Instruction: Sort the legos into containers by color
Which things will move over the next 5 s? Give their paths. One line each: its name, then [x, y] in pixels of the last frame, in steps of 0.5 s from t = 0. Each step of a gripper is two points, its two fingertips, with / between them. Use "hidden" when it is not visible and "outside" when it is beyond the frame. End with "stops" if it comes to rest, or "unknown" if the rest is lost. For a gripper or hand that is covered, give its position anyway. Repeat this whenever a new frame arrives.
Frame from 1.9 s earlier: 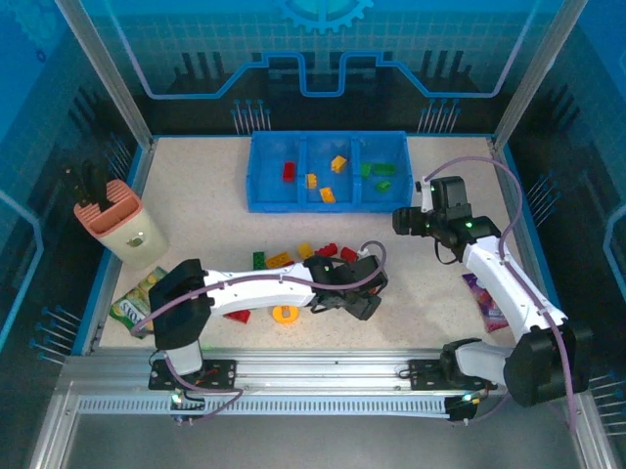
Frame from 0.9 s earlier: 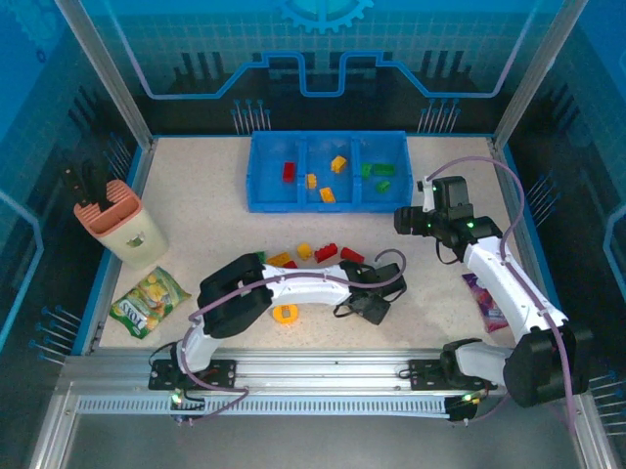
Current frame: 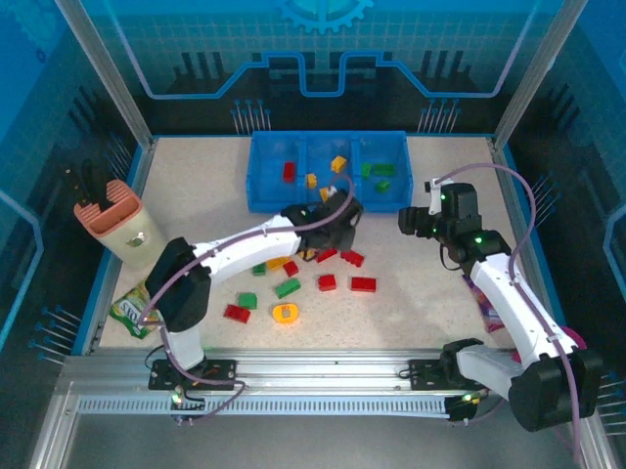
robot's left gripper: [335, 233]/[346, 236] [327, 185]/[337, 187] [333, 183]/[343, 185] [329, 182]/[345, 185] [311, 187]/[323, 190] [274, 278]/[295, 281] [267, 290]/[301, 295] [267, 309]/[299, 317] [277, 312]/[300, 317] [281, 300]/[302, 306] [303, 201]/[324, 205]
robot's right gripper: [405, 213]/[435, 212] [396, 218]/[424, 216] [393, 220]/[421, 218] [392, 220]/[419, 218] [391, 221]/[418, 218] [384, 221]/[411, 217] [382, 224]/[409, 218] [381, 224]/[409, 218] [381, 225]/[410, 219] [384, 225]/[414, 219] [387, 222]/[418, 216]

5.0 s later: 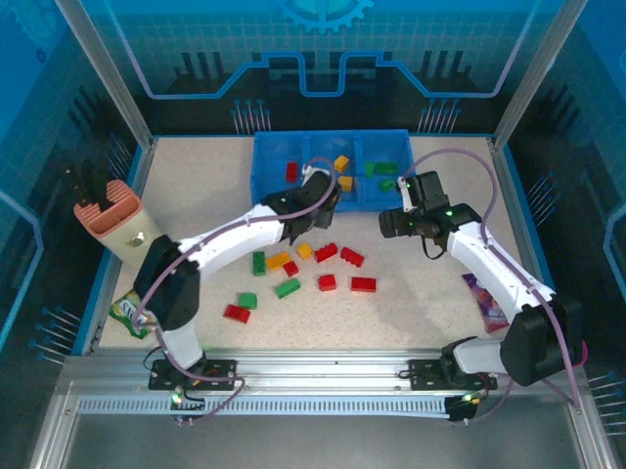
robot's left gripper: [302, 204]/[323, 209] [321, 168]/[340, 172] [320, 159]/[341, 163] [317, 162]/[336, 166] [302, 176]/[319, 180] [285, 236]/[305, 242] [285, 242]/[305, 248] [290, 249]/[309, 256] [294, 251]/[309, 257] [303, 239]/[313, 243] [331, 172]/[341, 175]
robot's right gripper: [387, 222]/[417, 216] [387, 220]/[417, 215] [385, 222]/[415, 217] [387, 222]/[417, 216] [386, 223]/[416, 218] [384, 224]/[414, 219] [383, 226]/[413, 220] [382, 229]/[411, 224] [381, 231]/[410, 225] [380, 230]/[410, 224] [371, 239]/[399, 232]

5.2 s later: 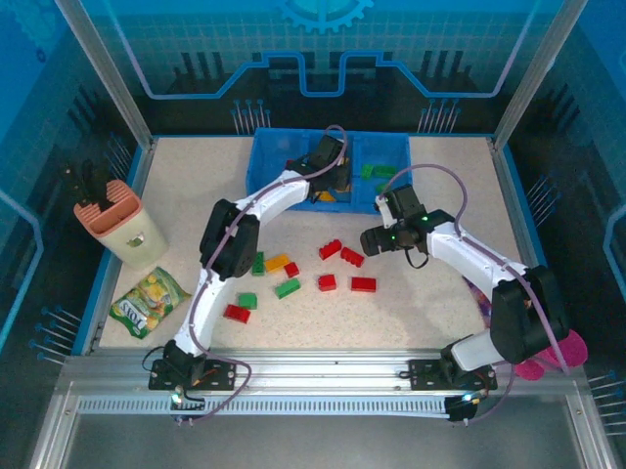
robot's left gripper: [331, 173]/[342, 175] [322, 173]/[343, 178] [310, 207]/[329, 218] [311, 249]/[325, 262] [318, 245]/[332, 258] [324, 246]/[332, 254] [304, 235]/[311, 239] [263, 173]/[271, 173] [278, 159]/[285, 159] [275, 155]/[288, 156] [266, 165]/[277, 166]

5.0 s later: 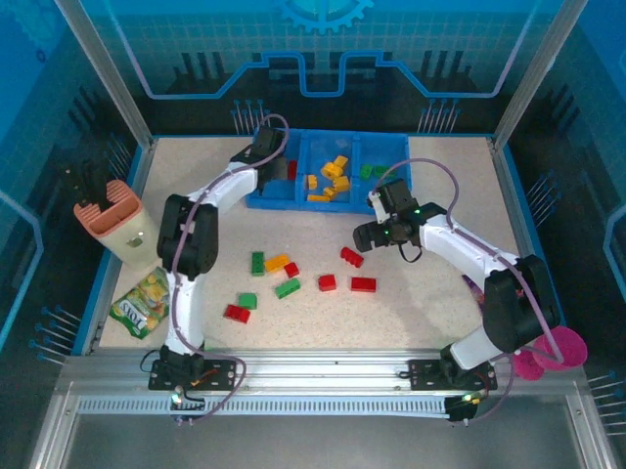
long red brick: [237, 314] [237, 314] [237, 314] [237, 314] [237, 314] [237, 313] [241, 277] [257, 206] [278, 175] [284, 175] [286, 180]
robot's left gripper: [267, 165]/[278, 166] [244, 226]/[259, 227] [215, 303]/[232, 289] [219, 323]/[229, 303] [228, 317]/[238, 298] [230, 318]/[236, 307] [226, 281]/[232, 271] [252, 197]/[259, 189] [274, 166]/[282, 161] [272, 171]/[284, 164] [260, 167]/[277, 160]

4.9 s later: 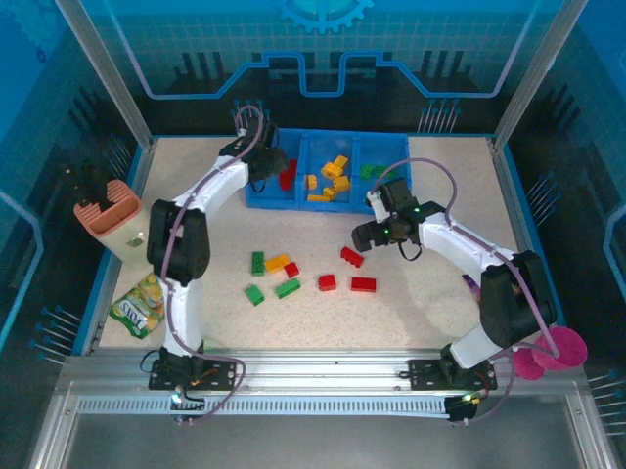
robot's left gripper: [263, 169]/[279, 163] [299, 205]/[317, 196] [337, 255]/[355, 244] [343, 263]/[359, 253] [350, 263]/[355, 259] [324, 248]/[330, 246] [271, 184]/[278, 183] [269, 174]/[275, 173] [261, 171]/[275, 170] [262, 176]/[275, 176] [306, 218]/[319, 232]
robot's right gripper: [360, 240]/[390, 230] [381, 215]/[415, 208] [396, 212]/[430, 210] [403, 208]/[437, 209] [402, 209]/[435, 211] [402, 210]/[434, 212] [394, 216]/[426, 216] [386, 221]/[418, 219] [384, 223]/[415, 220] [381, 225]/[414, 221] [384, 219]/[418, 214]

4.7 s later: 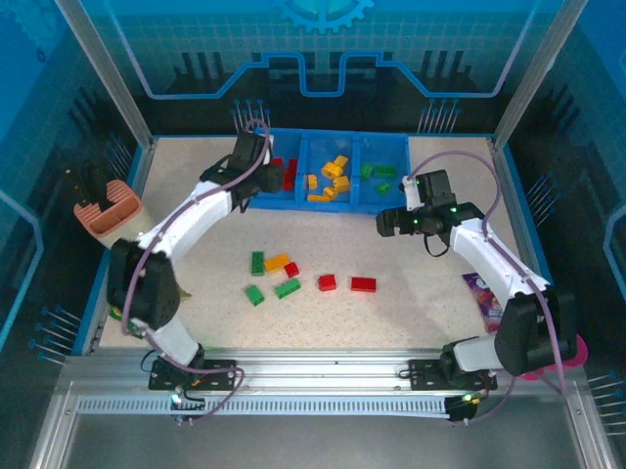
long red brick: [363, 284] [363, 284] [363, 284] [363, 284] hidden hidden [289, 148] hidden hidden hidden hidden
robot's left gripper: [260, 174]/[276, 176] [322, 236]/[333, 253] [356, 267]/[361, 291] [370, 270]/[373, 294] [363, 279]/[366, 297] [353, 267]/[356, 275] [303, 158]/[309, 164] [274, 138]/[282, 141] [276, 162]/[283, 164] [270, 166]/[290, 170] [254, 150]/[279, 154]
robot's right gripper: [383, 223]/[415, 218] [387, 214]/[421, 210] [399, 211]/[433, 211] [403, 212]/[437, 213] [404, 213]/[437, 214] [403, 214]/[436, 215] [383, 216]/[415, 211] [316, 255]/[332, 225] [291, 294]/[289, 256] [286, 303]/[277, 271] [288, 305]/[282, 280]

